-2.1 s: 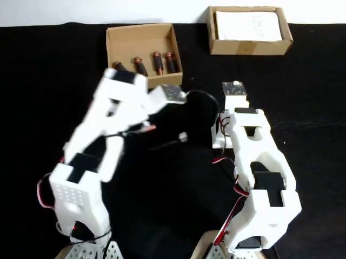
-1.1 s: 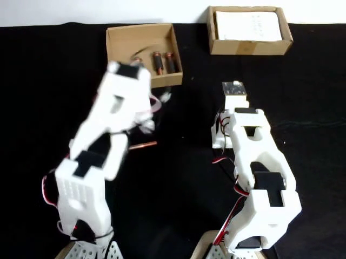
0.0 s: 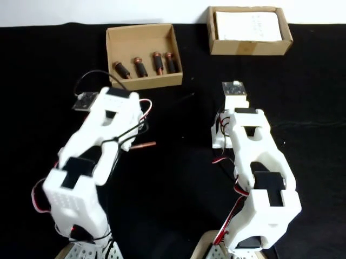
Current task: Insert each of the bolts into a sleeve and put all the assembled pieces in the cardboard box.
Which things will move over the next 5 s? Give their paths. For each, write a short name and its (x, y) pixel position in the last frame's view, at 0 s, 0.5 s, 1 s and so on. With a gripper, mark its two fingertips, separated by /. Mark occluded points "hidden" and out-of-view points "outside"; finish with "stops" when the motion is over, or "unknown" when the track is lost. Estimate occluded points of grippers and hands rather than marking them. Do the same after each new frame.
copper bolt: (135, 147) (135, 147) (133, 149) (125, 155) (120, 152) (126, 153) (126, 152) hidden (107, 115) (106, 110) (139, 104)
black sleeve: hidden hidden hidden hidden hidden hidden hidden hidden (238, 107) (218, 125) (189, 130)
left gripper: (122, 140)/(117, 155) (121, 143)/(118, 154) (120, 143)/(118, 151) (123, 144)/(115, 148) (125, 144)/(117, 143) (132, 145)/(124, 142) (133, 145)/(125, 141) (133, 125)/(124, 120) (118, 117)/(107, 111) (112, 110)/(98, 106) (146, 104)/(132, 99)
right gripper: (223, 134)/(235, 134) (223, 134)/(235, 134) (223, 134)/(235, 134) (223, 134)/(235, 134) (223, 134)/(235, 134) (223, 134)/(235, 134) (223, 134)/(235, 134) (227, 129)/(238, 129) (231, 115)/(243, 114) (212, 127)/(224, 124) (183, 133)/(196, 128)

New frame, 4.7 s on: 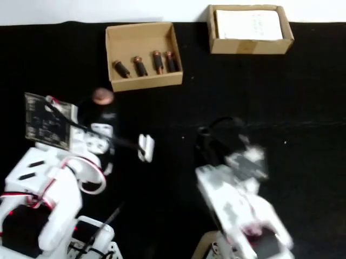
copper bolt: (106, 107) (162, 103) (177, 98) (187, 96) (181, 94) (181, 113) (187, 126) (197, 125) (191, 101) (167, 62) (157, 52)
black sleeve: (204, 137) (180, 125) (180, 125) (181, 125) (180, 126) (181, 127) (187, 129) (197, 126) (191, 102) (167, 63) (157, 53)
left gripper: (112, 105)/(97, 103) (169, 103)/(155, 96) (185, 98)/(171, 90) (195, 94)/(181, 88) (188, 91)/(174, 85) (187, 113)/(173, 104) (183, 128)/(167, 116) (154, 116)/(133, 104) (104, 100)/(81, 94) (74, 118)/(49, 115) (73, 135)/(51, 135)
right gripper: (198, 140)/(211, 135) (174, 128)/(186, 123) (174, 128)/(187, 123) (175, 128)/(187, 123) (174, 129)/(187, 124) (175, 130)/(187, 125) (180, 131)/(193, 126) (188, 126)/(203, 122) (182, 103)/(197, 99) (161, 65)/(174, 62) (151, 55)/(163, 52)

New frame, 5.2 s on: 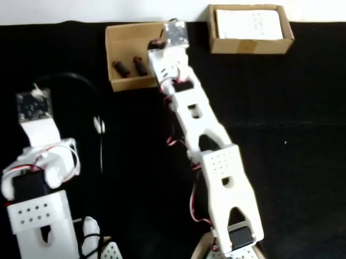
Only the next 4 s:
copper bolt: (156, 51) (151, 62) (148, 67) (147, 70) stops
black sleeve: (156, 52) (151, 62) (148, 66) (147, 69) stops
left gripper: (76, 139)/(54, 140) (77, 144)/(57, 145) (77, 144)/(57, 145) (80, 149)/(61, 149) (88, 161)/(73, 160) (96, 174)/(85, 172) (97, 178)/(87, 175) stops
right gripper: (151, 54)/(162, 51) (146, 63)/(157, 59) (146, 44)/(160, 41) (163, 37)/(179, 34) (207, 47)/(222, 46) (251, 58)/(265, 58) (259, 121)/(270, 123) (255, 158)/(265, 160) (244, 178)/(253, 180)

